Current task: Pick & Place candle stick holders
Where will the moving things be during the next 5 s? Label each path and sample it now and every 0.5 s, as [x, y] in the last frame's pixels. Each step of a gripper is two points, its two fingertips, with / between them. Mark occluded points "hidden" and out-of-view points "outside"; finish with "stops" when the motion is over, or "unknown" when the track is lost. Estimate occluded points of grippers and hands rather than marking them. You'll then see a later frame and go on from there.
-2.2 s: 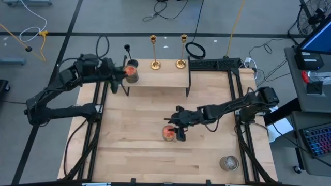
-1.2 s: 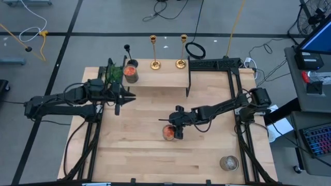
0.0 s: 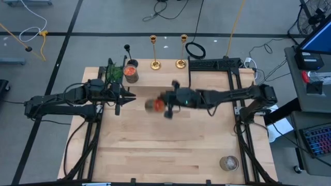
orange candle in glass jar: [155, 105] [159, 75] stops
robot's right gripper: [157, 97]/[157, 97] [163, 70]/[163, 70] [164, 69]/[164, 68] [162, 58]/[162, 58] [158, 67]/[158, 66] [159, 66]/[159, 65] [158, 65]/[160, 63] [161, 69]/[162, 66] [175, 101]/[176, 95] [202, 137]/[203, 131] [222, 151]/[224, 146]

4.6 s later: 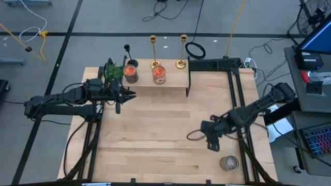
grey candle in glass jar: [229, 163] [229, 163] [229, 163] [229, 163] [209, 152] [189, 142] [175, 118] [180, 92] [183, 77] stops
robot's right gripper: [206, 141]/[207, 135] [226, 152]/[228, 147] [232, 162]/[236, 158] [233, 161]/[235, 159] [223, 162]/[224, 162] [196, 139]/[196, 139] [182, 113]/[182, 113] [186, 80]/[186, 80] [189, 66]/[189, 66] [188, 70]/[188, 70] [185, 68]/[186, 67]

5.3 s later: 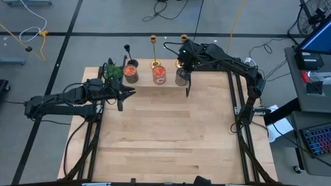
robot's left gripper: [135, 89]/[136, 92] [135, 89]/[135, 92] [122, 84]/[123, 87] [121, 90]/[121, 93] [126, 95]/[126, 98] [128, 98]/[128, 101] stops
robot's right gripper: [184, 67]/[185, 66] [182, 68]/[183, 66] [183, 86]/[183, 85] [198, 96]/[198, 95] [206, 105]/[206, 104] [207, 108]/[207, 107] stops

